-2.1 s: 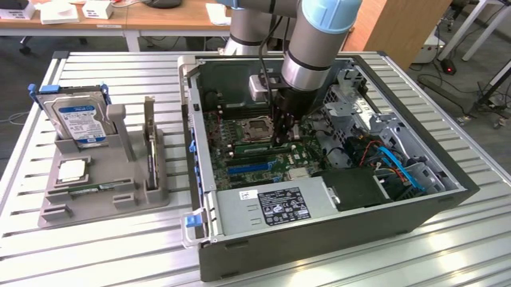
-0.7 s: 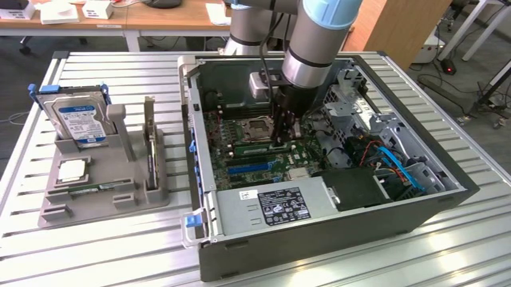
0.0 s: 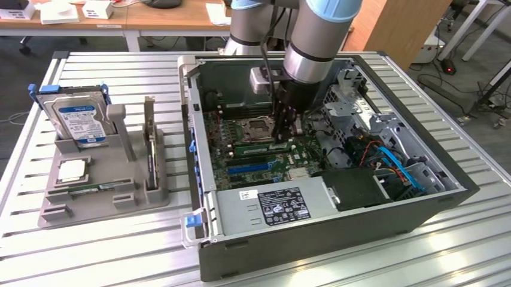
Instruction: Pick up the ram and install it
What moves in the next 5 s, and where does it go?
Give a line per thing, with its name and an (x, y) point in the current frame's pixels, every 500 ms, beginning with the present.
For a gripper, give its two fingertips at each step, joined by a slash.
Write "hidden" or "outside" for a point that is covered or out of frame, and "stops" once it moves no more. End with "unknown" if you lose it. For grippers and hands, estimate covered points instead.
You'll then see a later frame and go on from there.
gripper: (278, 153)/(279, 159) (278, 151)/(279, 157) (279, 150)/(279, 155) (279, 150)/(279, 155) (279, 150)/(279, 155) (279, 151)/(279, 155) (279, 152)/(279, 152) (279, 152)/(279, 152) (278, 152)/(278, 152) (273, 153)/(273, 153) (269, 153)/(269, 153)

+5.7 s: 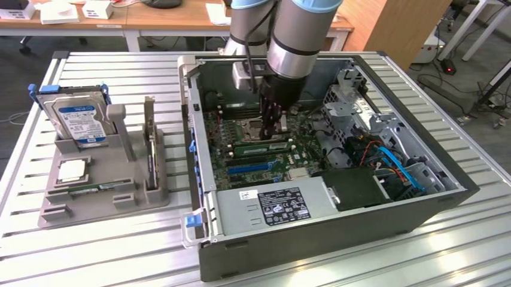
gripper: (264, 153)/(264, 153) (260, 153)/(260, 153) (255, 153)/(255, 153) (250, 153)/(250, 153) (247, 153)/(247, 153) (245, 153)/(245, 153) (241, 153)/(241, 153) stops

